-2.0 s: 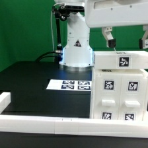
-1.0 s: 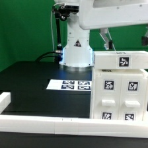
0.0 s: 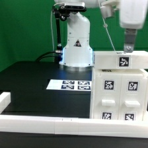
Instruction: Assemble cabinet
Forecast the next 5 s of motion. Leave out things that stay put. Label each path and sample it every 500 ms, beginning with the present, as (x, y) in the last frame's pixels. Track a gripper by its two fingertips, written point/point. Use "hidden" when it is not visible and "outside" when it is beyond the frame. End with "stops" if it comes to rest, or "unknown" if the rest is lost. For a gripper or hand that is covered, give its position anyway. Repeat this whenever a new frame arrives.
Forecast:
gripper: (129, 51)/(129, 48) (128, 56)/(119, 52) (125, 60)/(119, 55) (119, 59)/(123, 56) (111, 58)/(132, 58) (110, 57)/(135, 59) (110, 57)/(135, 60) (114, 57)/(132, 60) (121, 58)/(125, 59) (120, 56)/(128, 58) (119, 49)/(141, 50)

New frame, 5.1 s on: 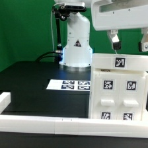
white cabinet body with doors: (118, 97) (118, 97) (118, 97) (118, 97) (118, 97) (118, 97) (118, 97) (119, 97) (120, 97) (120, 96) (121, 96)
gripper: (118, 50)/(142, 50) (116, 53)/(147, 52) (116, 54)/(143, 52) (122, 52)/(135, 50) (124, 56)/(125, 52) (121, 63)/(124, 59) (117, 63)/(127, 60) (111, 62)/(134, 61) (109, 61)/(135, 62) (111, 60)/(134, 62) (115, 59)/(130, 63)

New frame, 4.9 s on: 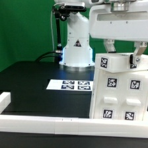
white cabinet top with tags: (123, 63) (125, 63) (124, 63) (121, 64) (120, 64) (120, 65) (120, 65) (120, 65) (120, 65) (120, 65) (123, 64)
gripper: (114, 59)/(132, 62) (120, 60)/(125, 63) (121, 60)/(125, 64) (119, 51)/(137, 56) (114, 52)/(143, 54) (117, 54)/(147, 55) (124, 55)/(141, 52) (124, 55)/(134, 52) (118, 62)/(128, 58) (115, 64)/(125, 60) (111, 63)/(130, 61)

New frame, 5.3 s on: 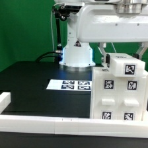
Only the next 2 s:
white cabinet top with tags: (124, 64) (119, 64) (120, 65) (121, 65) (122, 64)
gripper: (109, 62)/(133, 62) (109, 61)/(134, 63) (112, 61)/(131, 63) (117, 60)/(125, 64) (121, 60)/(123, 64)

